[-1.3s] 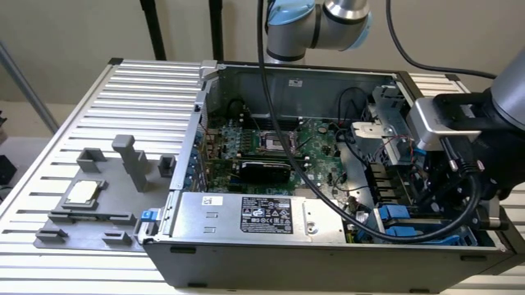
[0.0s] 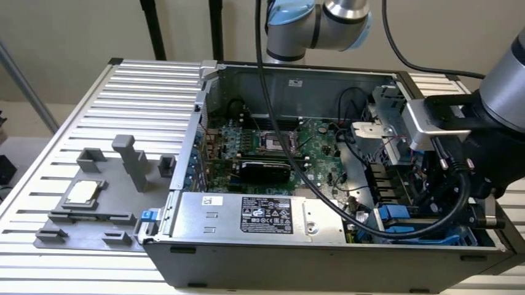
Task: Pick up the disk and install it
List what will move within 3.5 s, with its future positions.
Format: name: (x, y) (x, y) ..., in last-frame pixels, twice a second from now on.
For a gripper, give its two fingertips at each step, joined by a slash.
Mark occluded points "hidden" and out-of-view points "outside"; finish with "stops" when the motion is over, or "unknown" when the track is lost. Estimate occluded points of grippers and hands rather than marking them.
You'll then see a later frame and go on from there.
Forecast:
gripper: (425, 203)/(426, 208) (423, 202)/(425, 206) (423, 201)/(425, 205) (423, 201)/(425, 205) (424, 197)/(427, 206) (423, 194)/(427, 204) (412, 194)/(416, 204) (410, 196)/(412, 201)

